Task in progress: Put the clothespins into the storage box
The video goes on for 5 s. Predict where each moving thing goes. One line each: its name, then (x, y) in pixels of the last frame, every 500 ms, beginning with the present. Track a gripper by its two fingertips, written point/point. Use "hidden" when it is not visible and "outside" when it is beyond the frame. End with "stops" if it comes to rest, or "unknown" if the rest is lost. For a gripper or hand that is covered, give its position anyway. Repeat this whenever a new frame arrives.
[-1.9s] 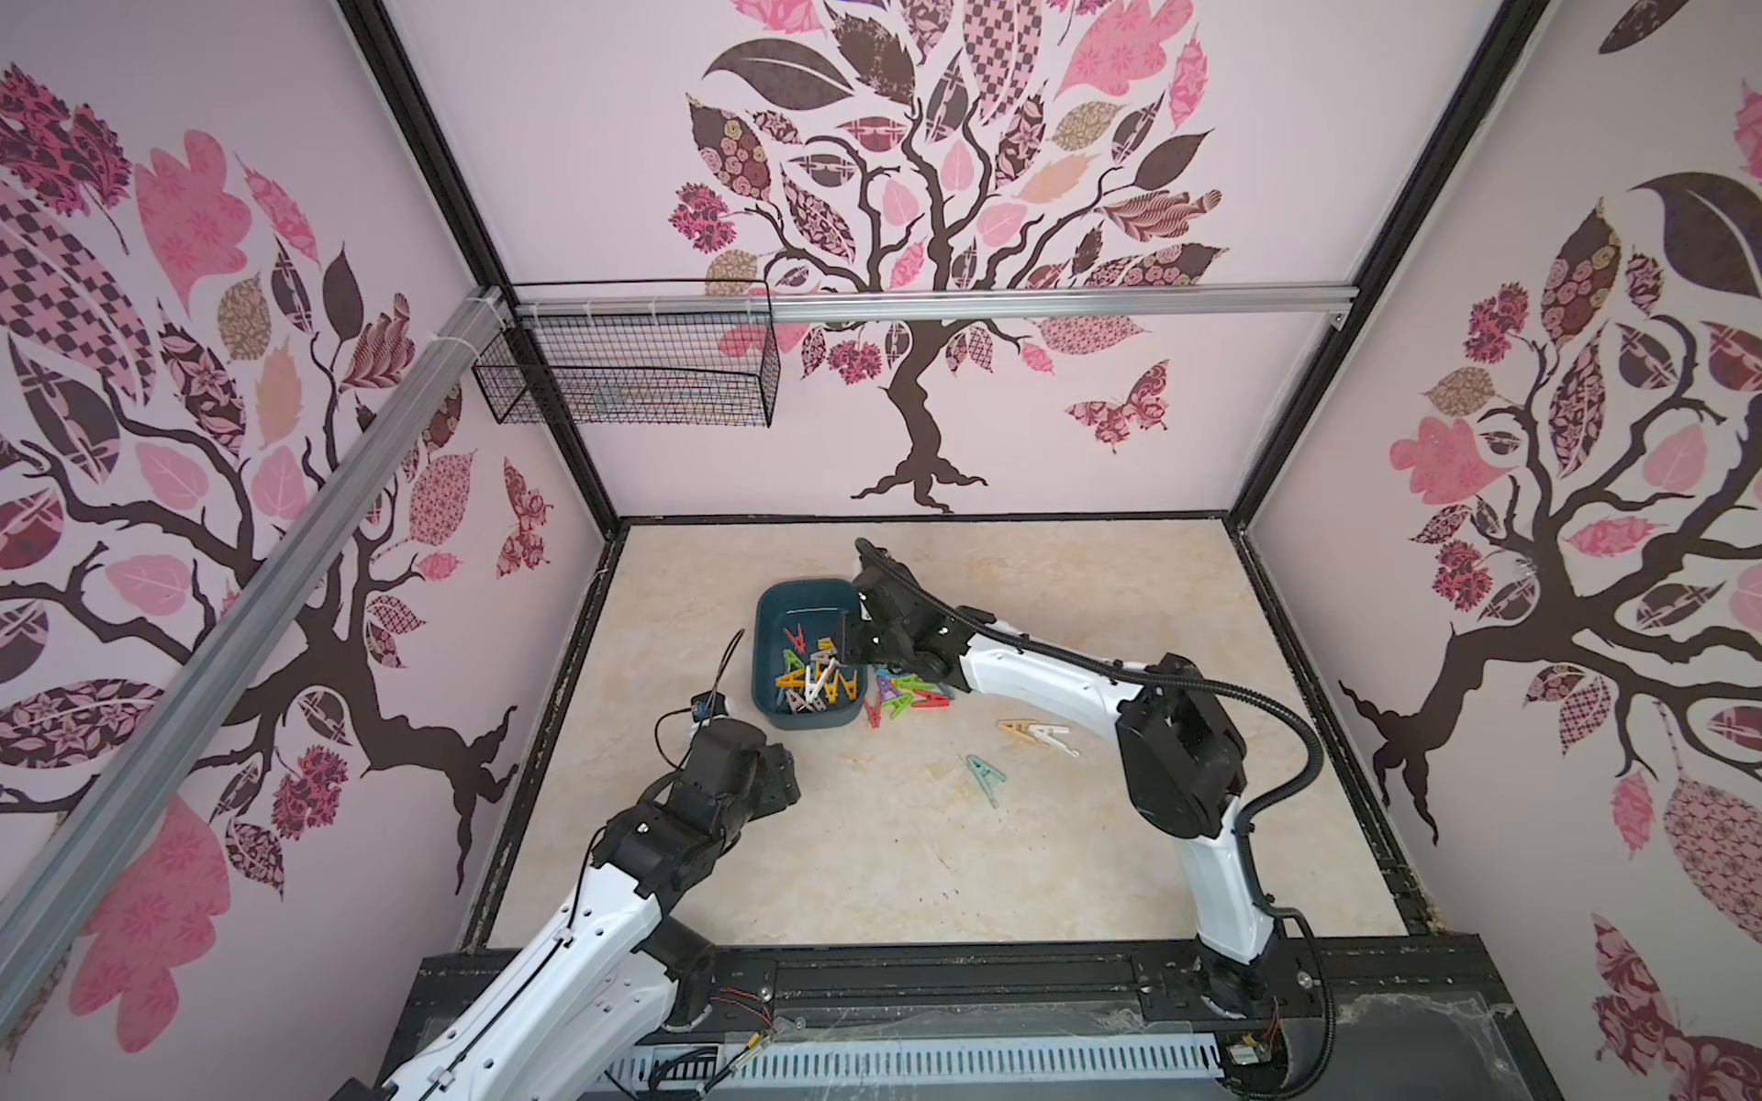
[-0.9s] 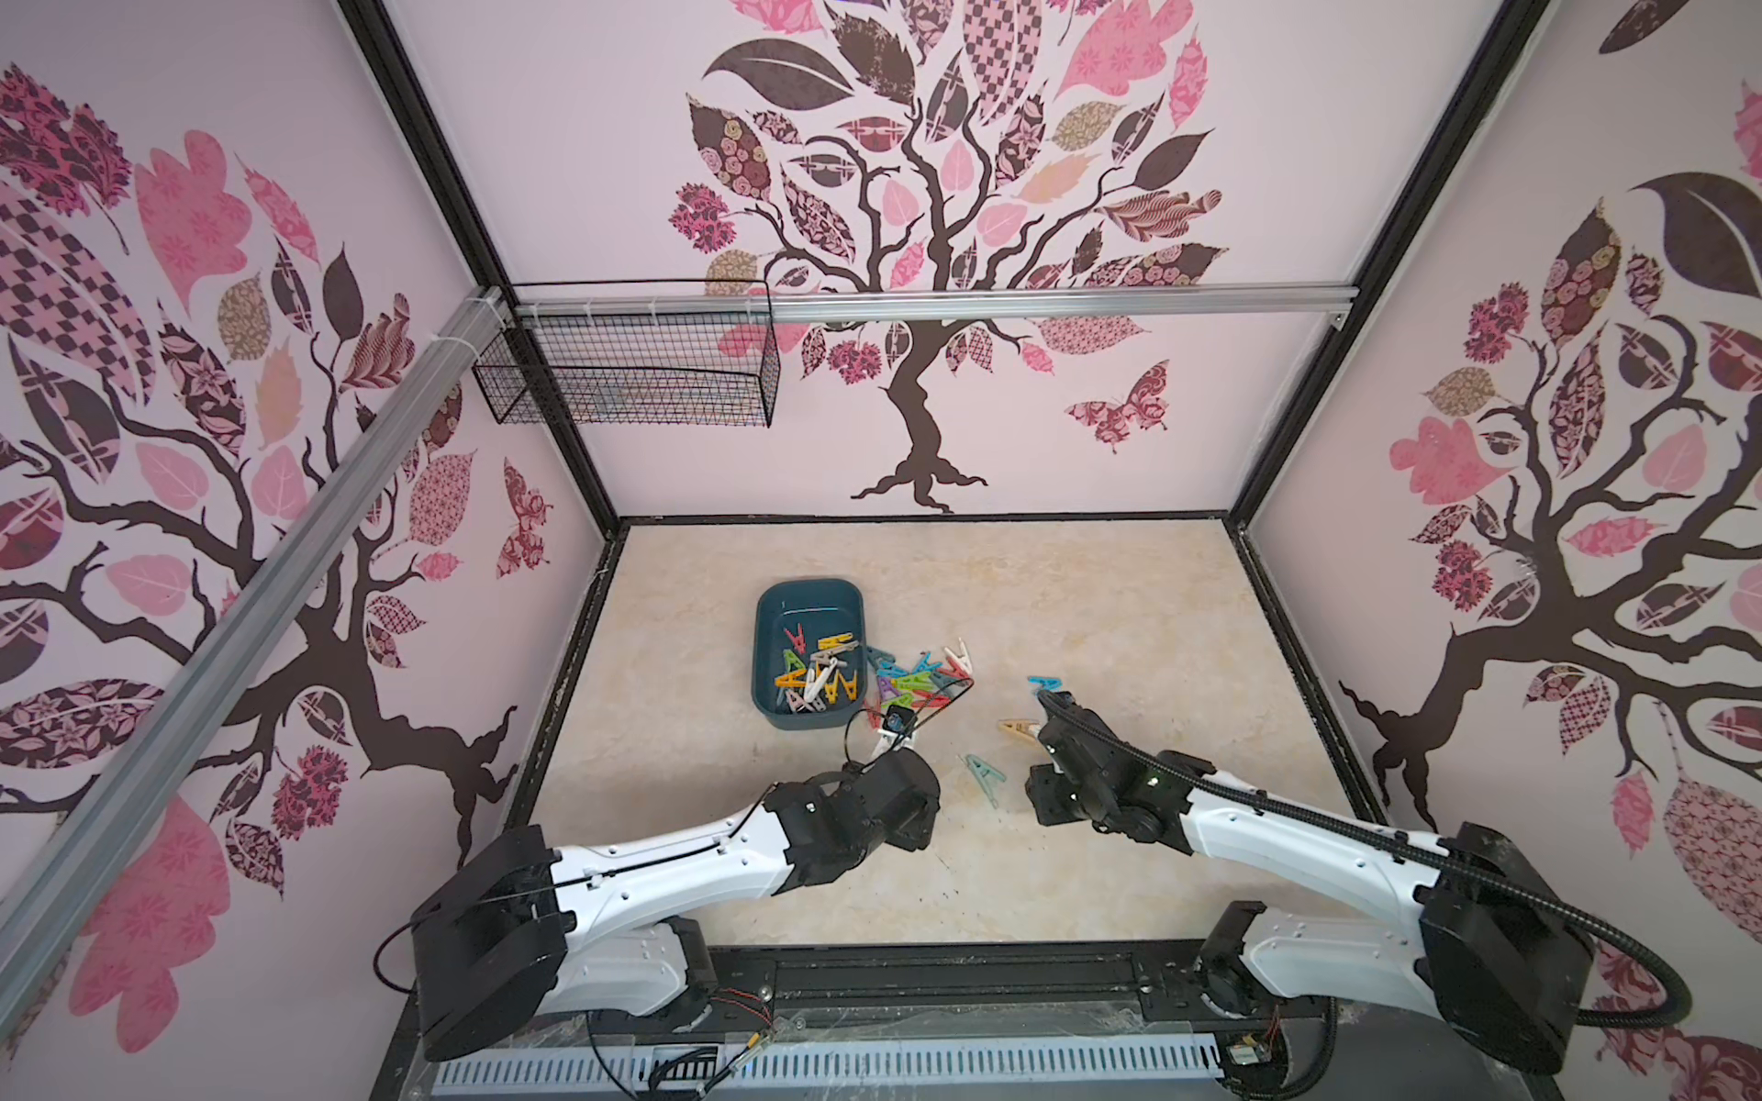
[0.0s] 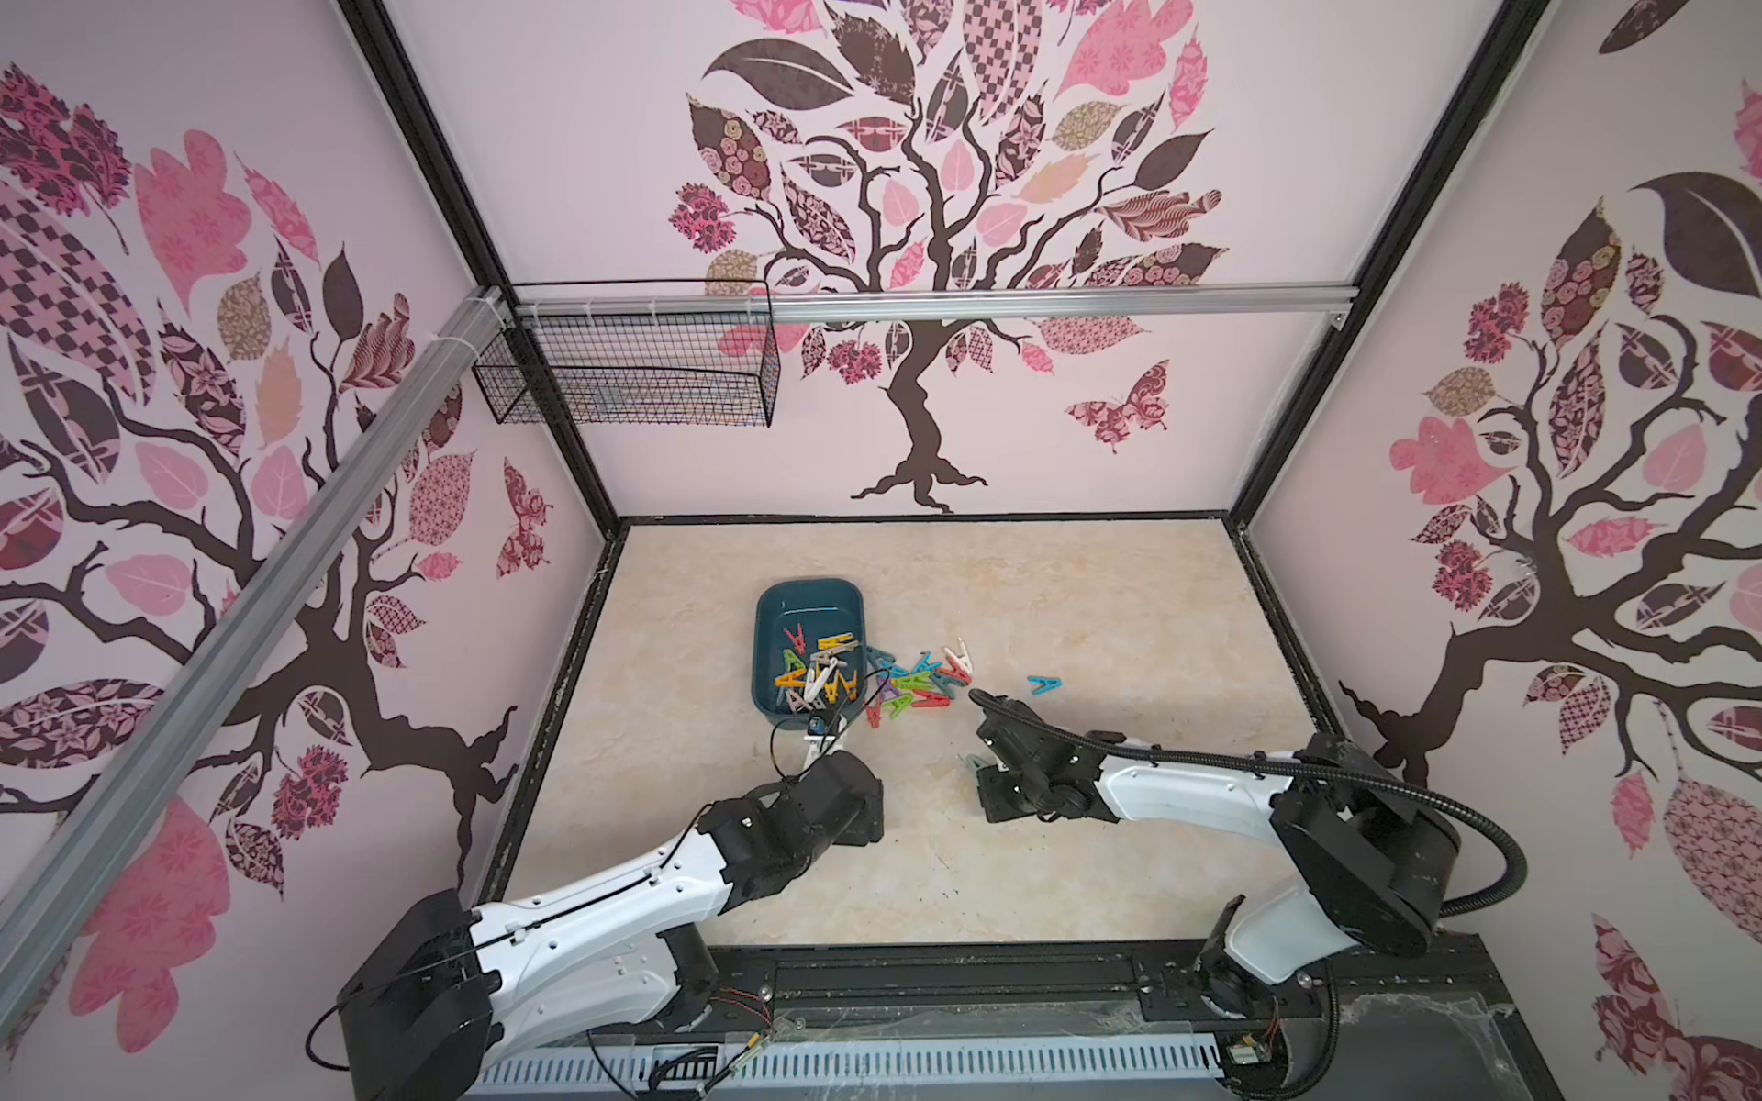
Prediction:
pale teal clothespin: (983, 779) hidden hidden (826, 672) stops
robot's left gripper: (826, 788)/(881, 791) (798, 785)/(851, 777) (749, 799)/(796, 773) (748, 800)/(798, 784) (866, 766)/(914, 776) (912, 772)/(961, 792) (901, 775)/(951, 795) (890, 776)/(941, 795) (881, 779)/(932, 797) (839, 763)/(893, 771) (743, 785)/(794, 765)
robot's right gripper: (981, 797)/(997, 794) (953, 768)/(957, 768) (846, 670)/(849, 669) (829, 653)/(848, 649) (1010, 705)/(1037, 704) (1045, 717)/(1076, 721) (1015, 755)/(1040, 758) (1029, 764)/(1051, 765) (1023, 760)/(1040, 761) (1035, 762)/(1038, 762) (892, 703)/(895, 702)

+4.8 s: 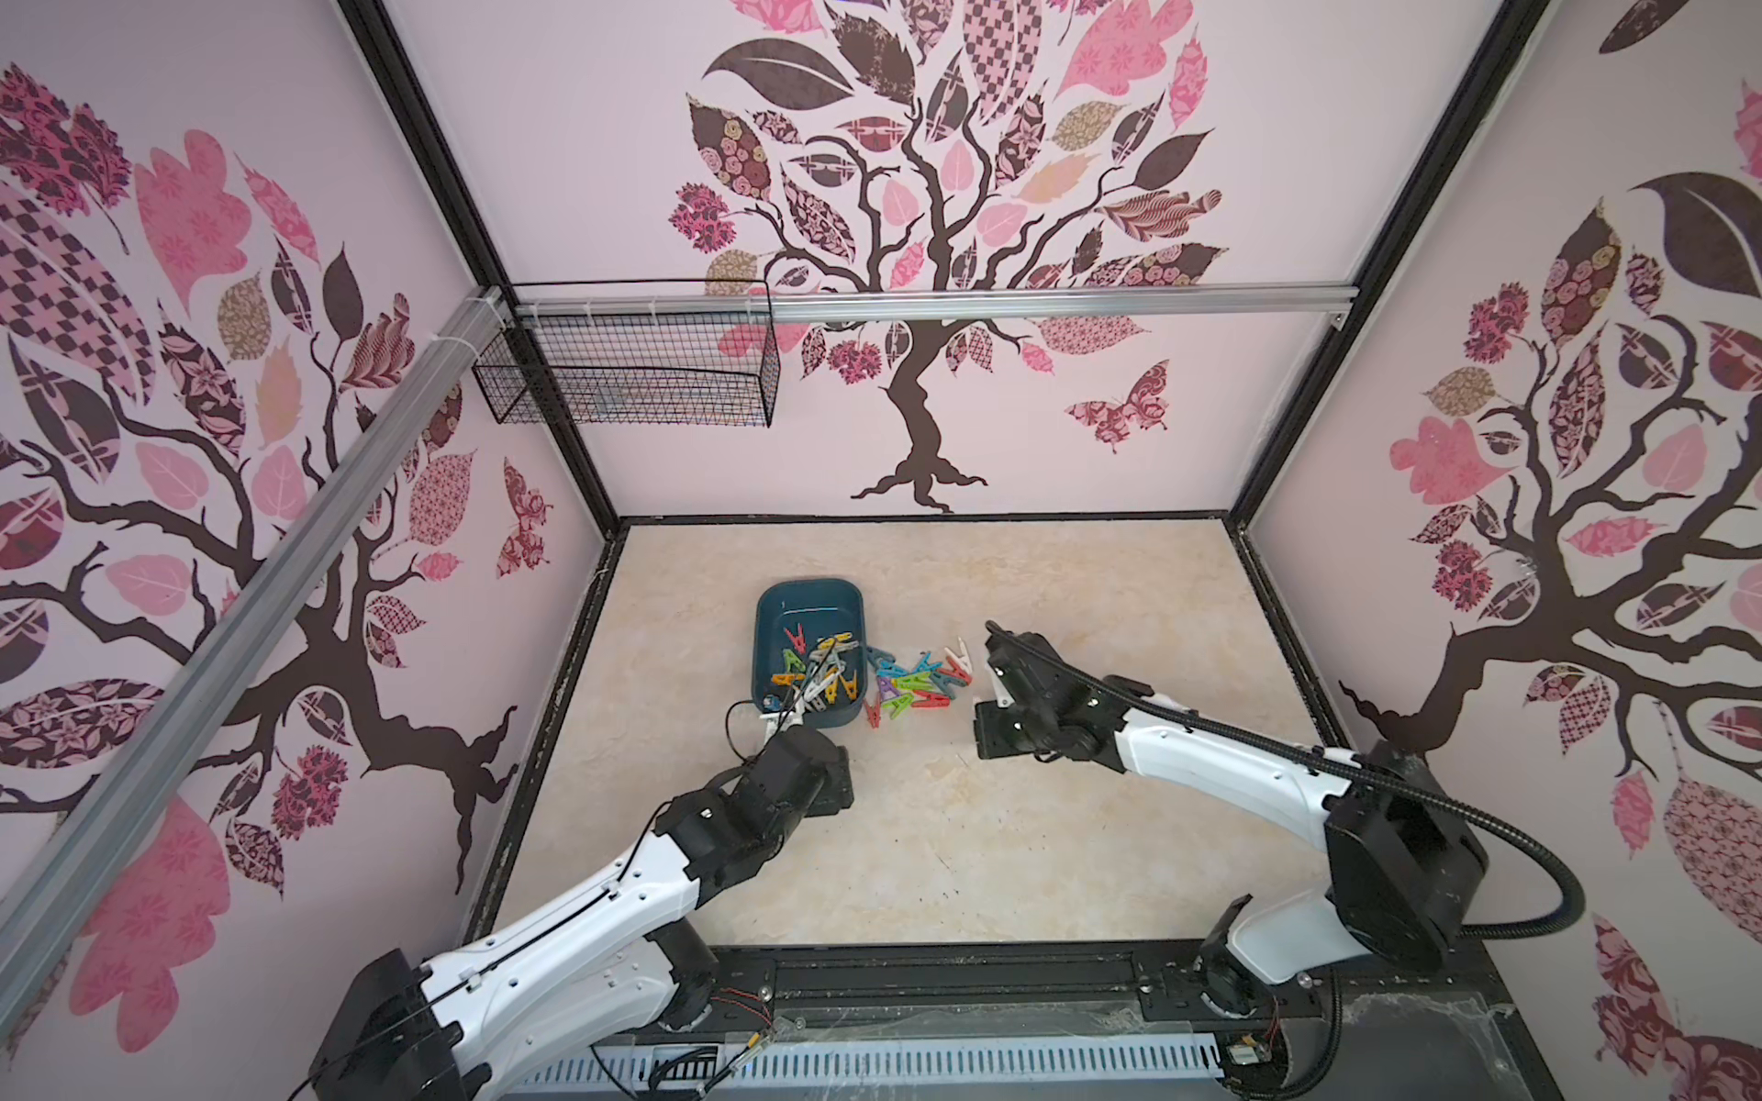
pale orange clothespin: hidden (1013, 729) (1013, 729) (1013, 729) hidden hidden hidden hidden (793, 641) stops
robot's left gripper: (790, 762)/(845, 757) (725, 800)/(774, 774) (749, 793)/(802, 780) (848, 778)/(900, 788) (847, 775)/(901, 784) (839, 777)/(893, 784) (770, 769)/(822, 755) (747, 782)/(796, 759) (749, 785)/(799, 766) (833, 772)/(886, 779) (864, 783)/(914, 797)
robot's right gripper: (975, 732)/(978, 732) (810, 675)/(827, 672) (941, 711)/(965, 706) (1012, 727)/(1046, 726) (1001, 740)/(1030, 741) (1011, 745)/(1019, 746) (977, 729)/(979, 729) (847, 646)/(852, 645) (869, 644)/(892, 639) (1009, 649)/(1040, 651) (1014, 655)/(1045, 658)

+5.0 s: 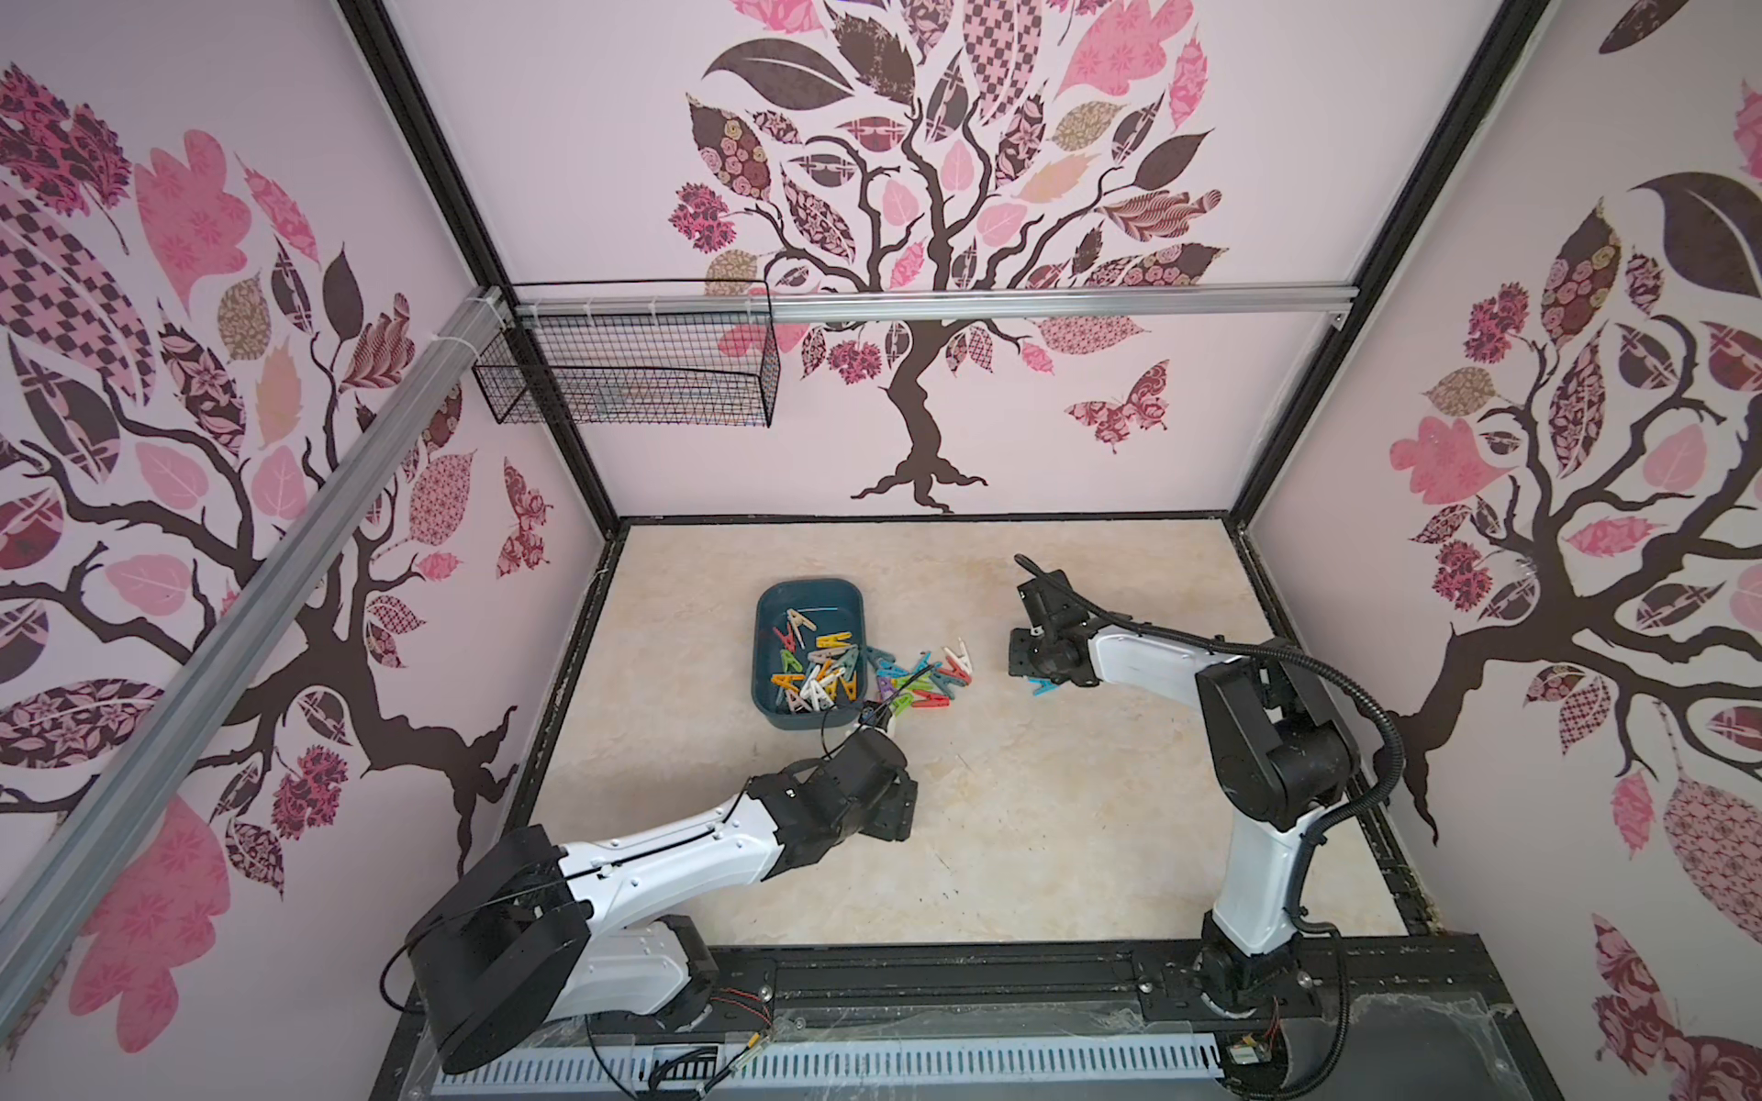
blue clothespin: (1043, 683) hidden (1049, 718) hidden (1049, 732) (930, 682) hidden hidden hidden hidden hidden
robot's left gripper: (863, 783)/(914, 797) (864, 782)/(914, 797) (900, 783)/(948, 807) (918, 780)/(966, 809) (898, 761)/(949, 783) (766, 748)/(818, 735) (745, 766)/(796, 747) (754, 764)/(805, 748) (794, 742)/(845, 738) (825, 727)/(876, 731) (829, 726)/(880, 730)
robot's right gripper: (1014, 655)/(1046, 658) (1028, 694)/(1057, 697) (1058, 713)/(1092, 719) (1043, 710)/(1069, 713) (1048, 713)/(1053, 714) (946, 688)/(950, 688) (837, 632)/(851, 633) (896, 686)/(920, 685) (951, 633)/(977, 634) (947, 630)/(968, 630) (959, 641)/(971, 640)

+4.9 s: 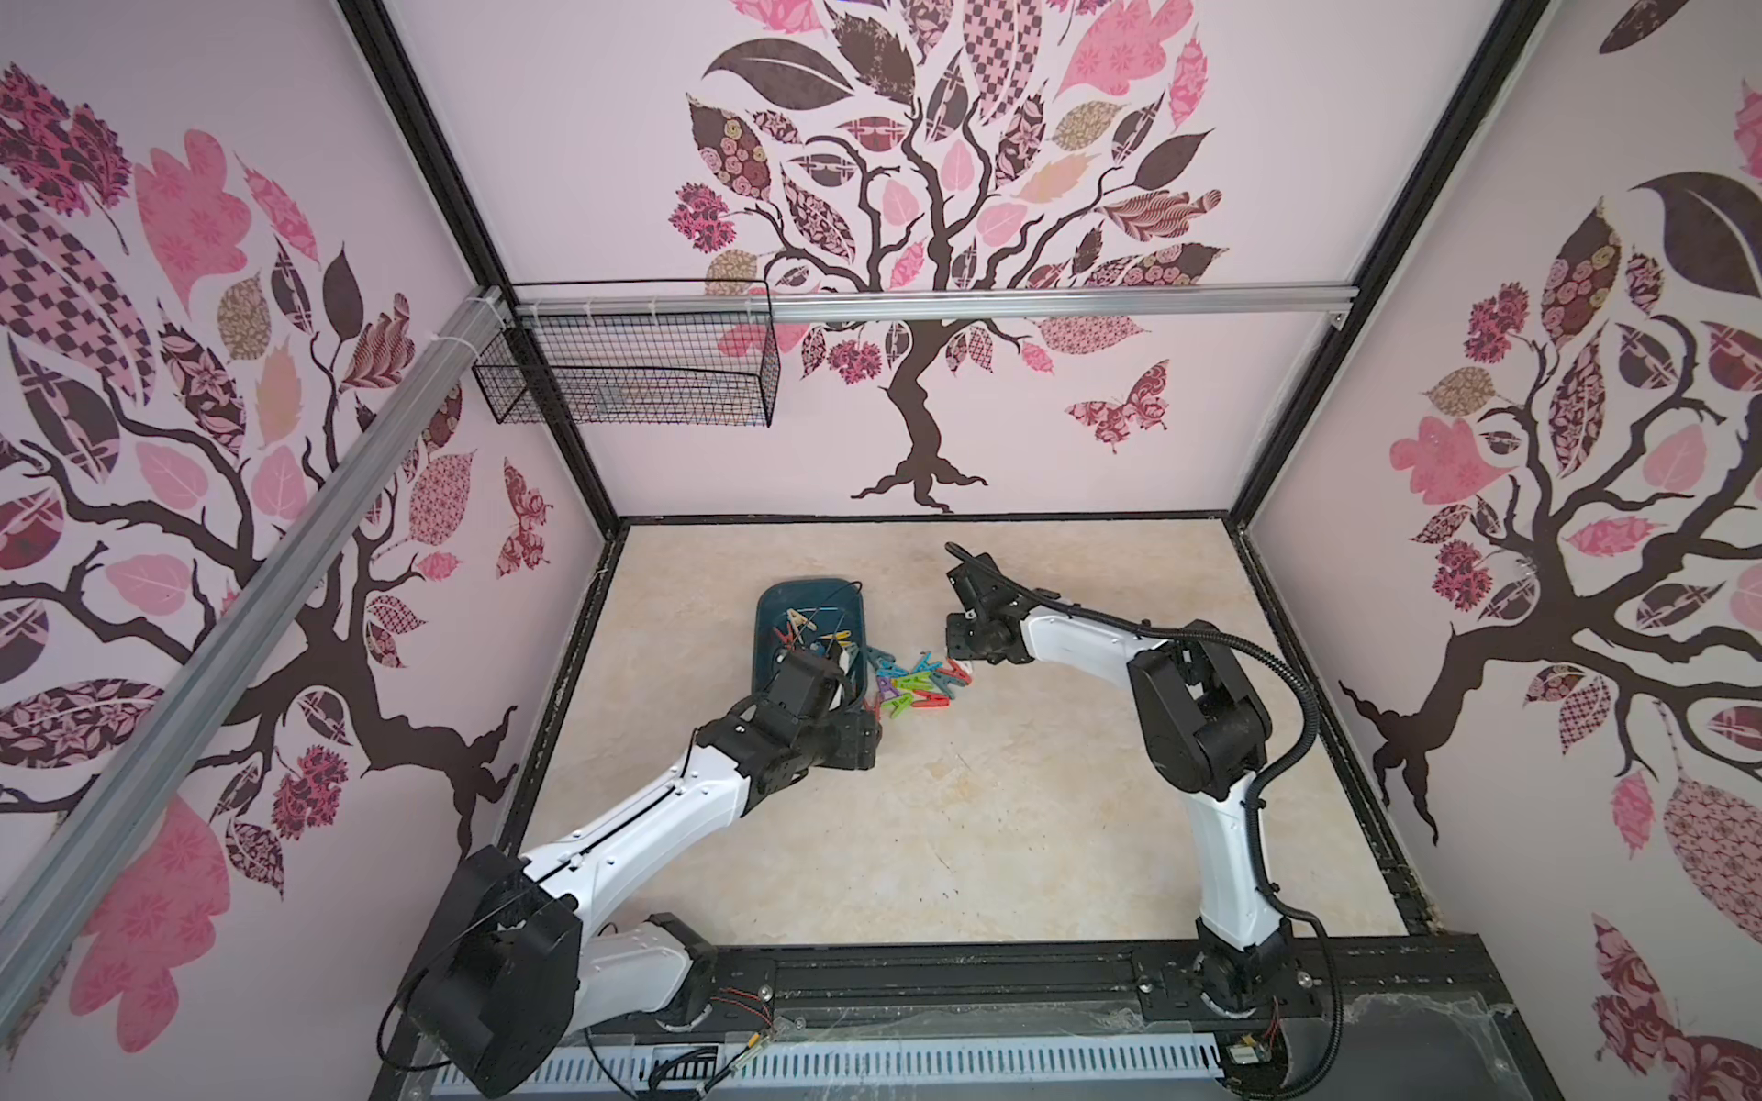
white clothespin: (958, 658) hidden hidden (834, 643) (807, 634) stops
red clothespin: (931, 699) (925, 709) (918, 725) (917, 727) (917, 727) (919, 729) (923, 734) (926, 739) (932, 742) stops
grey-blue clothespin: (939, 683) (936, 696) (931, 716) (931, 718) (931, 718) (934, 724) (941, 733) (947, 742) (953, 751) (958, 760) (961, 765)
red clothespin: (955, 674) (948, 687) (937, 705) (936, 707) (936, 707) (942, 711) (952, 718) (962, 724) (978, 736) (998, 753) (1010, 762)
green clothespin: (911, 683) hidden hidden (908, 691) hidden (913, 696) (922, 706) (930, 715) (948, 727) (973, 742) (987, 751)
robot's left gripper: (829, 727)/(879, 732) (828, 726)/(879, 731) (775, 729)/(827, 718) (762, 737)/(814, 723) (776, 730)/(828, 724) (816, 741)/(866, 741) (814, 742)/(865, 743) (812, 742)/(862, 742) (812, 744)/(862, 747) (848, 763)/(897, 776) (866, 779)/(914, 797)
robot's right gripper: (959, 641)/(972, 641) (962, 648)/(966, 647) (921, 678)/(924, 678) (827, 596)/(838, 597) (892, 665)/(911, 663) (916, 684)/(947, 681) (894, 670)/(929, 666) (908, 683)/(938, 678) (980, 732)/(1011, 727) stops

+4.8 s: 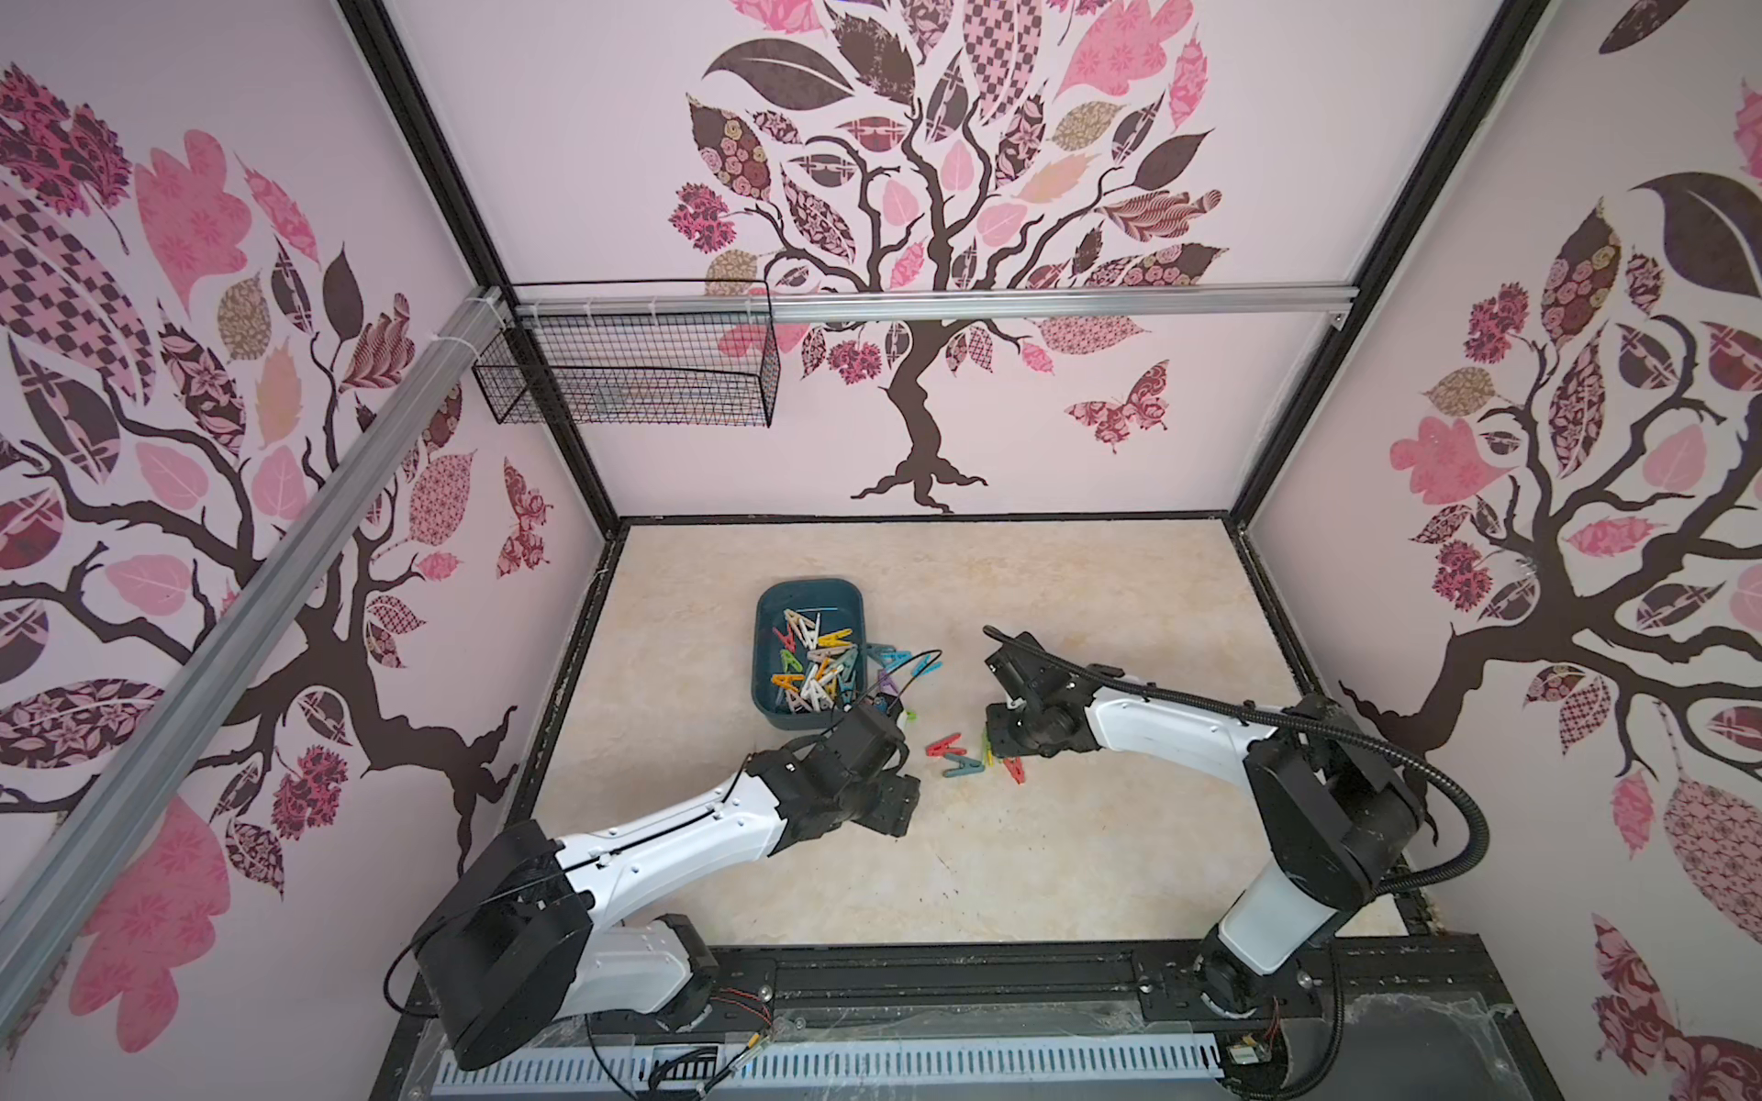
yellow clothespin: hidden (999, 751) hidden (999, 746) (994, 743) hidden (829, 669) (829, 669) (829, 669) (829, 669) hidden
robot's left gripper: (868, 780)/(915, 799) (865, 775)/(914, 794) (861, 768)/(911, 786) (843, 756)/(894, 768) (839, 760)/(891, 770) (748, 735)/(800, 719) (733, 749)/(785, 730) (811, 756)/(866, 767) (877, 778)/(923, 808) (876, 772)/(923, 803) (848, 740)/(902, 762)
robot's right gripper: (992, 739)/(1014, 737) (978, 735)/(1001, 733) (979, 731)/(987, 729) (981, 725)/(1000, 721) (985, 724)/(991, 721) (880, 660)/(886, 658) (807, 617)/(830, 613) (977, 689)/(1012, 687) (1013, 727)/(1034, 727) (1007, 740)/(1018, 740) (1002, 730)/(1005, 730)

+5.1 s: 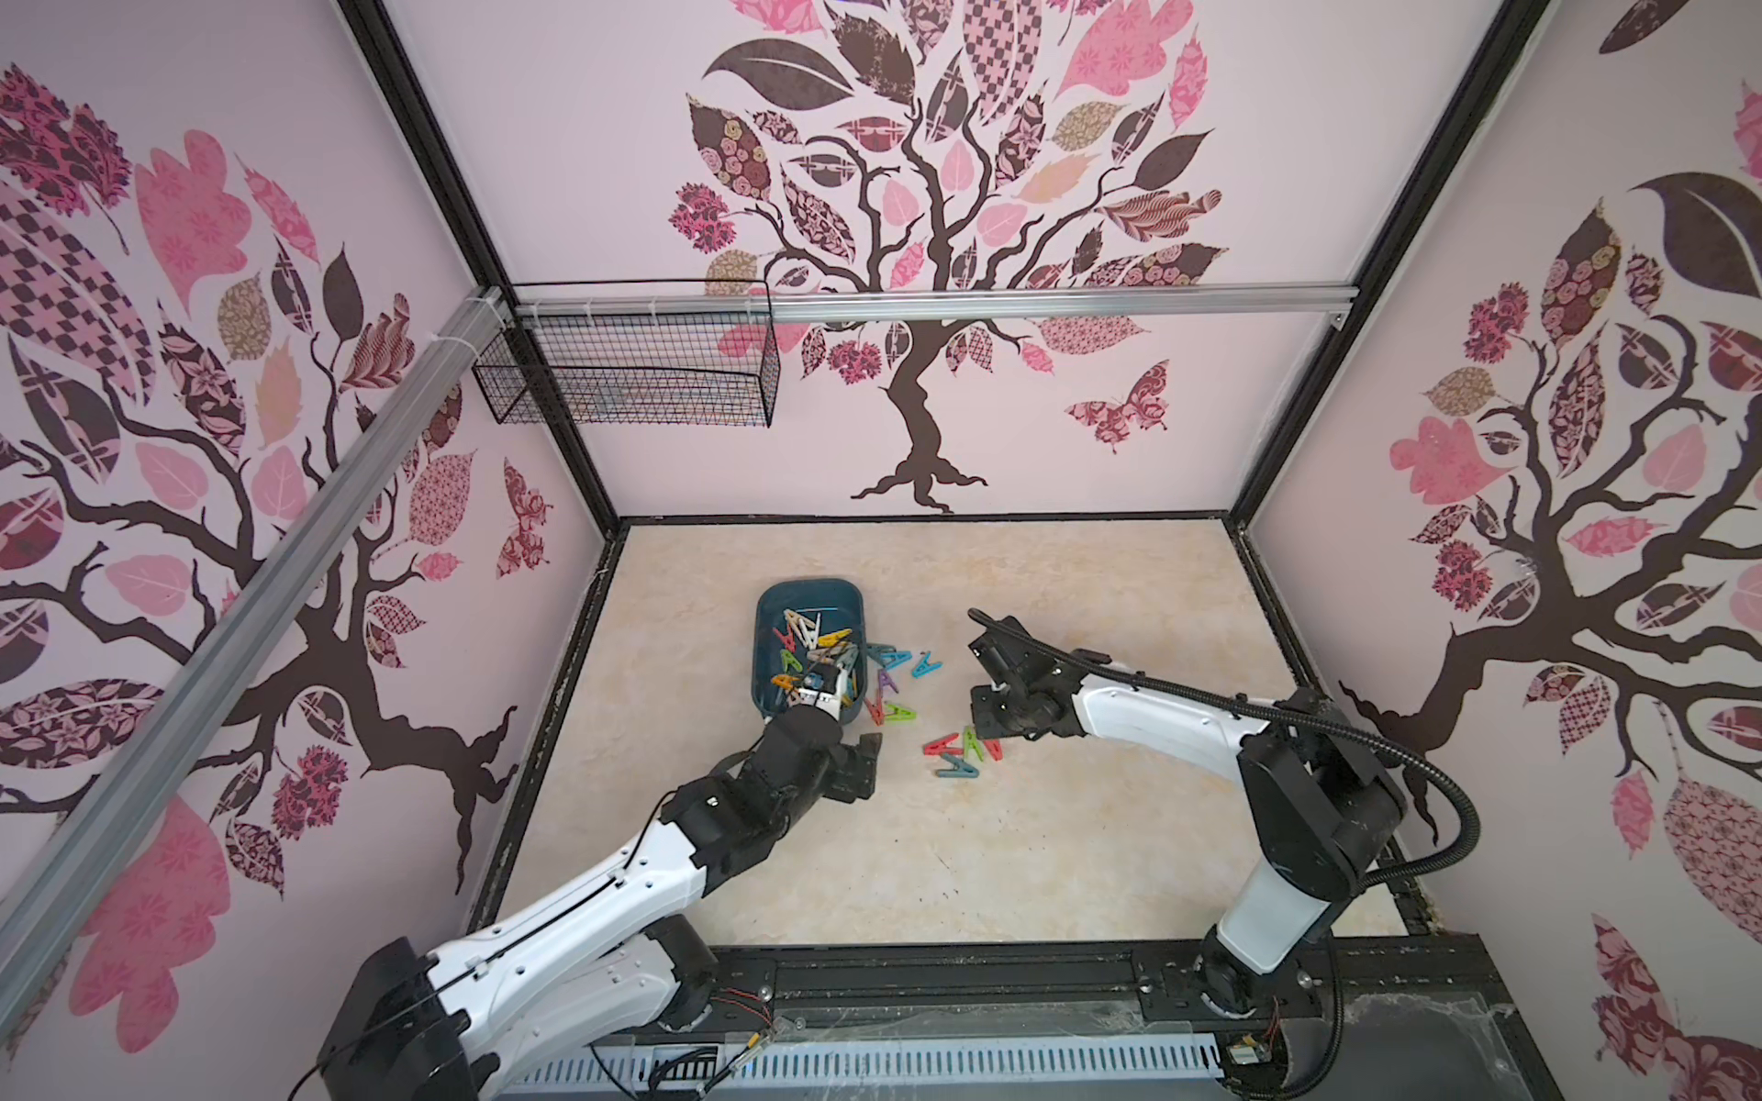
red clothespin: (991, 743) hidden hidden (848, 694) stops
green clothespin: (972, 743) (972, 743) (972, 743) hidden hidden hidden hidden hidden hidden (823, 655) (823, 655)
robot's left gripper: (823, 726)/(880, 739) (719, 736)/(774, 712) (722, 752)/(775, 730) (823, 775)/(879, 782) (854, 781)/(908, 805) (853, 778)/(907, 803) (846, 768)/(903, 791) (730, 741)/(784, 719) (734, 761)/(784, 737) (765, 766)/(820, 757) (815, 776)/(870, 781)
robot's right gripper: (987, 717)/(989, 717) (830, 640)/(834, 640) (864, 673)/(883, 668) (965, 732)/(992, 727) (959, 742)/(985, 737) (962, 744)/(984, 740) (962, 731)/(973, 730) (872, 673)/(883, 671) (823, 639)/(845, 633) (919, 712)/(945, 704) (950, 759)/(977, 750)

